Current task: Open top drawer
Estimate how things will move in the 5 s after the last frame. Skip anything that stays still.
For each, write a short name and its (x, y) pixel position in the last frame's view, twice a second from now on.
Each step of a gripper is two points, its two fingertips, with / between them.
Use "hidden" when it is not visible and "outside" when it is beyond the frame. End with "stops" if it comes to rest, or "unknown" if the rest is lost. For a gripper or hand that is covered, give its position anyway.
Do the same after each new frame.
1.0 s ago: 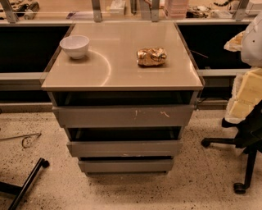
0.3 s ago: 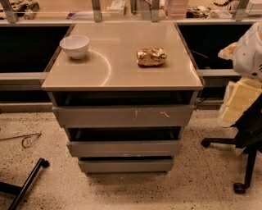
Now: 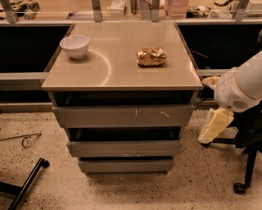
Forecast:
robot gripper with yellow fingers: (203, 81)/(202, 141) (201, 77)/(199, 136) (198, 79)/(195, 136) (183, 87)/(180, 139) (173, 93)/(173, 142) (166, 93)/(167, 141) (160, 93)/(161, 139) (154, 94)/(155, 138) (149, 96)/(151, 139) (148, 98)/(151, 141) (155, 106)/(155, 151)

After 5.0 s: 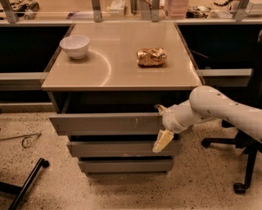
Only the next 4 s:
gray drawer: (123, 113) (123, 114) (123, 116) (123, 119) (123, 119) (123, 123) (123, 127) (123, 127) (123, 130)
robot gripper with yellow fingers: (155, 106)/(155, 151) (154, 107)/(155, 153) (152, 112)/(154, 160) (153, 115)/(154, 163) (153, 115)/(154, 164) (155, 122)/(157, 171) (157, 128)/(159, 179) (158, 130)/(159, 184) (158, 135)/(160, 189)

